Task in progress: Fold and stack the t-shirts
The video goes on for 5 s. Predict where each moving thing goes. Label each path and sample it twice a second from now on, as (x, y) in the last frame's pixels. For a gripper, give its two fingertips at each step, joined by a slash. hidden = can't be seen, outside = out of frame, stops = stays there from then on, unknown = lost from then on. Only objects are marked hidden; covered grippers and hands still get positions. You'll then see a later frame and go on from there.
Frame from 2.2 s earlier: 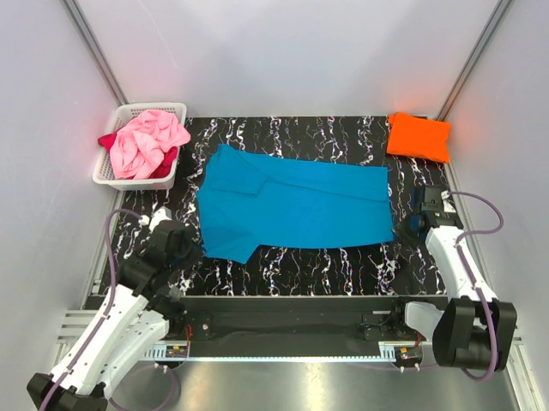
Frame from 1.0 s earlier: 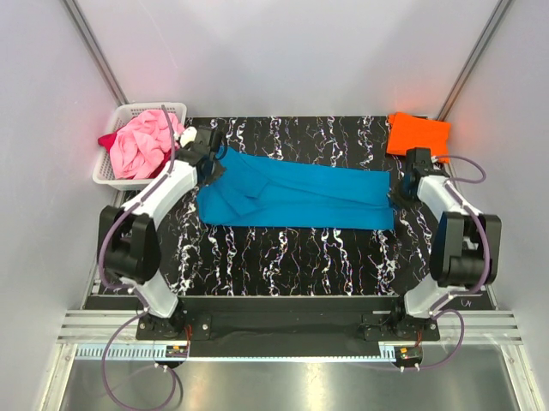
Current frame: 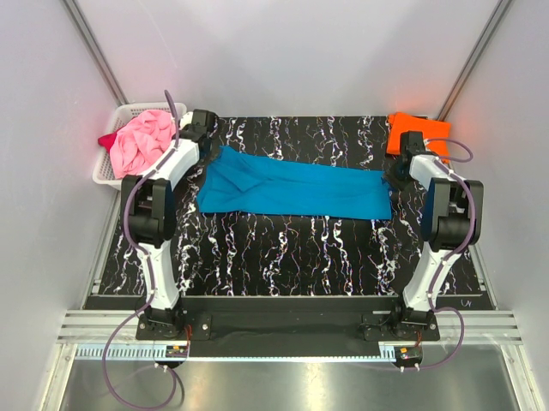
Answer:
blue t-shirt: (290, 188) (290, 188) (290, 188) (290, 188) (289, 190) (288, 211) (285, 221) stops
robot's left gripper: (209, 161)/(210, 160) (204, 168)/(210, 164) (213, 181)/(219, 177) (224, 202)/(229, 200) (219, 205)/(224, 202) (212, 233)/(218, 230) (204, 230)/(212, 225) (223, 223)/(229, 220) (230, 228)/(237, 224) (230, 230)/(236, 227) (232, 229)/(232, 229)
robot's right gripper: (385, 184)/(389, 188) (386, 181)/(392, 187) (370, 181)/(377, 185) (346, 197)/(353, 201) (347, 207)/(353, 210) (358, 232)/(362, 235) (366, 238)/(370, 241) stops

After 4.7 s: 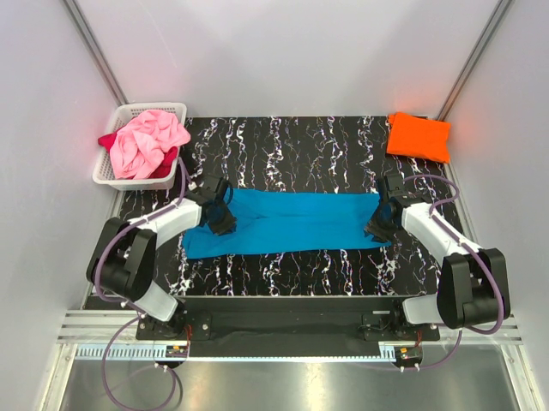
blue t-shirt: (284, 222) (284, 222) (284, 222) (284, 222) (284, 222) (284, 222) (285, 220) (291, 217) (294, 212) stops
robot's left gripper: (232, 230)/(234, 229) (233, 222)/(233, 222) (240, 194)/(244, 192) (225, 188)/(234, 185) (232, 225)/(241, 222) (231, 219)/(239, 217) (229, 199)/(238, 197) (241, 182)/(250, 180) (259, 162)/(267, 158) (251, 135)/(259, 130) (245, 192)/(254, 187)
robot's right gripper: (367, 236)/(372, 239) (367, 236)/(372, 240) (366, 232)/(370, 235) (365, 229)/(372, 232) (350, 207)/(359, 210) (346, 214)/(354, 216) (350, 220)/(358, 222) (352, 234)/(359, 235) (339, 243)/(346, 245) (336, 208)/(346, 210) (292, 167)/(301, 167)

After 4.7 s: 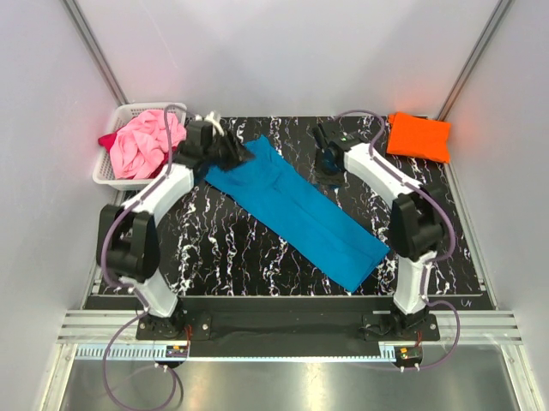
blue t-shirt: (294, 212) (295, 212) (296, 212) (300, 205) (305, 195) (309, 190) (306, 191) (301, 194) (296, 199) stops
robot's left gripper: (245, 161)/(254, 156) (250, 203)/(259, 198) (269, 216)/(278, 212) (274, 217)/(284, 214) (302, 226)/(312, 226) (320, 246)/(330, 246) (308, 247)/(318, 248) (289, 260)/(300, 262) (276, 269)/(287, 271) (268, 277)/(278, 280) (260, 260)/(273, 262)
robot's right gripper: (318, 188)/(328, 189) (281, 172)/(290, 172) (269, 177)/(277, 178) (268, 180)/(275, 181) (278, 161)/(285, 164) (288, 153)/(295, 157) (289, 152)/(296, 156) (296, 149)/(302, 153) (294, 147)/(299, 152) (300, 143)/(306, 147) (334, 151)/(343, 153)

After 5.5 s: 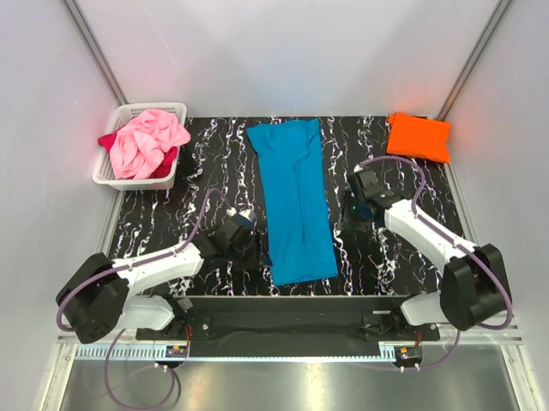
blue t-shirt: (296, 199) (296, 199) (296, 199) (296, 199) (297, 205) (297, 210) (297, 200) (297, 188) (298, 179) stops
robot's left gripper: (261, 265)/(271, 264) (267, 279)/(275, 275) (272, 281)/(280, 274) (274, 279)/(274, 279) (268, 281)/(268, 281) (261, 287)/(261, 287) (271, 260)/(271, 260) (266, 211)/(266, 211) (269, 172)/(270, 172) (251, 172)/(257, 170) (255, 196)/(261, 192)
robot's right gripper: (338, 228)/(349, 230) (335, 260)/(349, 266) (328, 263)/(338, 270) (332, 268)/(332, 268) (334, 276)/(334, 276) (337, 283)/(337, 283) (333, 256)/(333, 256) (325, 206)/(325, 206) (325, 171)/(326, 171) (326, 159)/(336, 163) (331, 185)/(342, 190)

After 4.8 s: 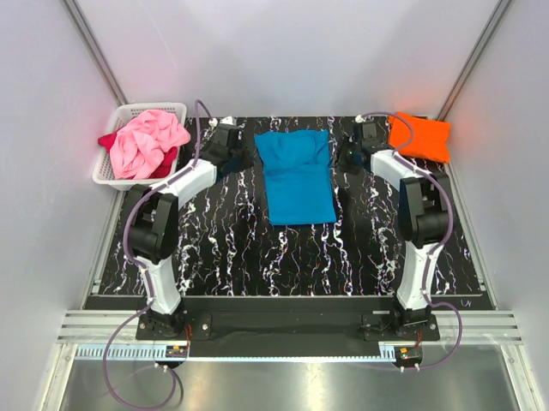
blue t-shirt: (297, 177) (297, 177) (297, 177) (297, 178) (296, 189) (293, 212) (295, 213) (294, 204) (291, 190) (283, 181) (278, 176)
robot's left gripper: (250, 164)/(255, 162) (257, 226)/(264, 222) (268, 223)/(274, 218) (273, 219)/(273, 218) (267, 230)/(267, 230) (256, 240)/(256, 240) (255, 230)/(255, 230) (262, 195)/(262, 195) (253, 170)/(253, 170) (247, 167)/(247, 167) (224, 177)/(237, 169)
robot's right gripper: (329, 166)/(340, 170) (329, 207)/(340, 212) (326, 214)/(336, 219) (330, 218)/(330, 218) (330, 225)/(330, 225) (326, 254)/(326, 254) (335, 235)/(335, 235) (334, 191)/(334, 191) (319, 160)/(319, 160) (310, 143)/(310, 143) (296, 147)/(305, 149)

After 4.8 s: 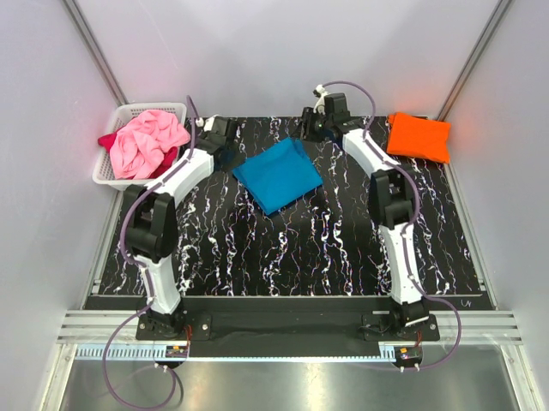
blue t-shirt: (278, 176) (279, 176) (278, 179) (276, 196) (276, 203) (277, 203) (277, 203) (277, 203) (279, 204) (284, 205) (287, 206)
robot's left gripper: (234, 166)/(239, 163) (220, 182)/(234, 173) (240, 177)/(254, 169) (240, 190)/(254, 183) (238, 204)/(253, 197) (243, 199)/(257, 192) (241, 197)/(256, 191) (240, 197)/(255, 190) (239, 197)/(254, 191) (242, 192)/(256, 186) (258, 195)/(273, 190)
robot's right gripper: (293, 137)/(300, 138) (304, 153)/(314, 155) (306, 171)/(311, 172) (295, 212)/(299, 213) (300, 211)/(306, 212) (304, 197)/(313, 198) (308, 186)/(316, 188) (305, 191)/(311, 192) (307, 191)/(307, 191) (309, 188)/(309, 188) (325, 212)/(325, 212)

